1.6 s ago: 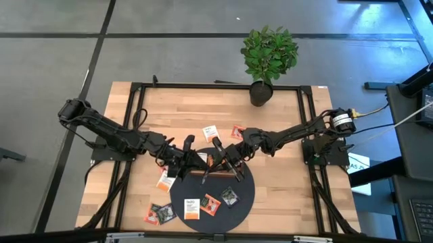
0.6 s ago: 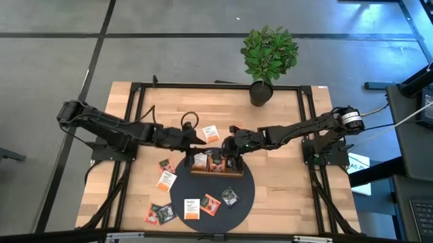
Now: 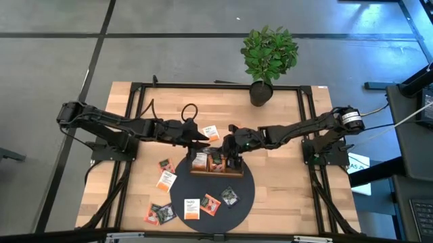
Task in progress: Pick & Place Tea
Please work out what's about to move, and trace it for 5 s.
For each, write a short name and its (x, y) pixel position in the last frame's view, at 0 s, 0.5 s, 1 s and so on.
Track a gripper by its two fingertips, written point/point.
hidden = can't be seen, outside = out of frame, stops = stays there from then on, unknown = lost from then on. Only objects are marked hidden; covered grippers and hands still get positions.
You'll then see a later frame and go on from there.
black tea bag: (215, 155) (215, 155) (215, 155) (215, 155) (215, 155) (215, 155) (214, 158) (214, 153) (222, 151) (234, 157) (237, 160)
robot's left gripper: (210, 140)/(210, 145) (210, 144)/(210, 149) (210, 143)/(210, 149) (213, 143)/(213, 147) (216, 150)/(216, 152) (215, 151)/(215, 152) (211, 156)/(211, 156) (213, 150)/(213, 150) (222, 147)/(222, 147) (239, 153)/(239, 153) (239, 159)/(239, 159)
robot's right gripper: (217, 151)/(217, 151) (216, 150)/(216, 150) (215, 151)/(215, 150) (214, 151)/(214, 150) (215, 151)/(215, 151) (216, 151)/(216, 151) (222, 153)/(222, 152) (230, 153)/(230, 151) (246, 156)/(246, 155) (247, 156)/(247, 154) (247, 160)/(247, 155)

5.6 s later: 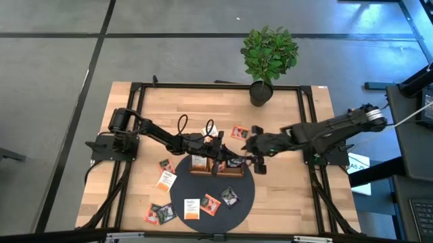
robot's left gripper: (239, 157)/(239, 157) (239, 157)/(239, 157) (239, 157)/(239, 157) (238, 157)/(238, 159) (228, 149)/(228, 154) (225, 150)/(225, 155) stops
robot's right gripper: (242, 158)/(242, 150) (241, 160)/(240, 156) (241, 159)/(241, 159) (241, 159)/(241, 158) (240, 159)/(240, 159) (238, 162)/(238, 162) (237, 162)/(237, 162) (239, 163)/(239, 159) (250, 144)/(251, 139) (246, 130)/(250, 123) (245, 130)/(250, 123)

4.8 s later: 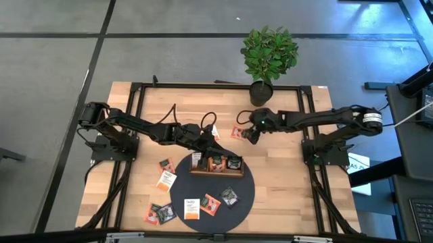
orange tea bag: (239, 133) (240, 132) (242, 131) (244, 129) (240, 136) (235, 150) (230, 152) (229, 149) (227, 146) (229, 148) (230, 150)
robot's left gripper: (224, 150)/(224, 155) (224, 150)/(224, 155) (224, 150)/(224, 155) (224, 148)/(224, 153) (225, 139)/(226, 143) (226, 138)/(228, 145) (225, 139)/(227, 145) (224, 143)/(226, 149) (225, 145)/(225, 146) (223, 149)/(223, 149) (227, 155)/(227, 155)
robot's right gripper: (245, 130)/(251, 122) (245, 132)/(249, 127) (247, 130)/(249, 129) (248, 122)/(248, 122) (243, 128)/(243, 128) (237, 145)/(237, 145) (232, 142)/(232, 142) (231, 140)/(231, 140) (231, 140)/(231, 140) (242, 147)/(242, 140) (235, 152)/(236, 144)

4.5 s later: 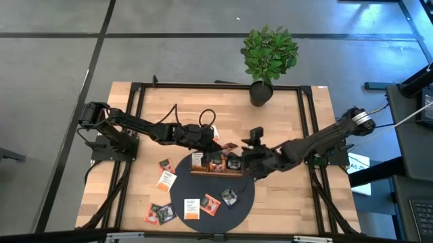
orange tea bag: (229, 148) (230, 150) (232, 152) (233, 153) (232, 154) (224, 158) (217, 161) stops
robot's left gripper: (223, 149)/(223, 149) (227, 155)/(227, 155) (227, 154)/(227, 154) (227, 153)/(227, 154) (226, 153)/(226, 154) (205, 145)/(205, 149) (203, 145)/(203, 150) (203, 145)/(203, 150) (203, 145)/(203, 150) (205, 144)/(205, 149) (205, 129)/(206, 132)
robot's right gripper: (242, 147)/(242, 140) (235, 152)/(236, 144) (236, 153)/(236, 144) (237, 156)/(237, 152) (237, 154)/(237, 153) (227, 158)/(227, 158) (223, 162)/(223, 162) (223, 163)/(223, 162) (228, 159)/(228, 153) (245, 153)/(246, 146) (246, 152)/(246, 145)

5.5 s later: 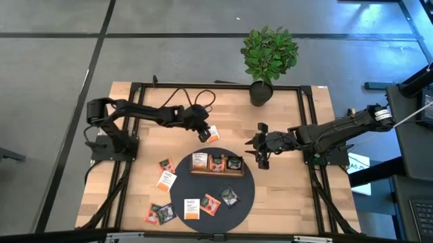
white Tazo tea bag: (211, 134) (211, 134) (211, 134) (211, 133) (210, 132) (209, 141) (207, 150) (206, 159) (200, 159) stops
robot's left gripper: (209, 125)/(210, 128) (209, 126)/(211, 129) (207, 122)/(211, 128) (206, 127)/(210, 131) (206, 128)/(208, 131) (207, 129)/(207, 130) (214, 132)/(214, 132) (206, 154)/(206, 154) (197, 155)/(197, 155) stops

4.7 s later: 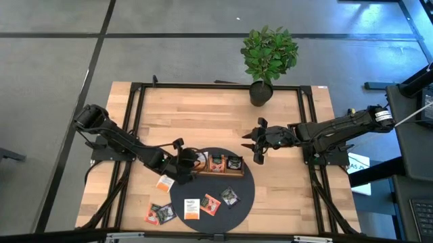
orange tea bag: hidden hidden hidden (166, 166) (166, 166) (166, 166) (166, 166) (166, 166) (166, 166) (166, 166) (175, 164)
robot's left gripper: (199, 156)/(199, 157) (200, 153)/(202, 159) (202, 161)/(203, 167) (202, 161)/(203, 167) (203, 158)/(203, 164) (172, 151)/(175, 155) (165, 156)/(168, 160) (165, 157)/(168, 161) (166, 159)/(169, 163) (166, 158)/(167, 160) (168, 154)/(168, 154)

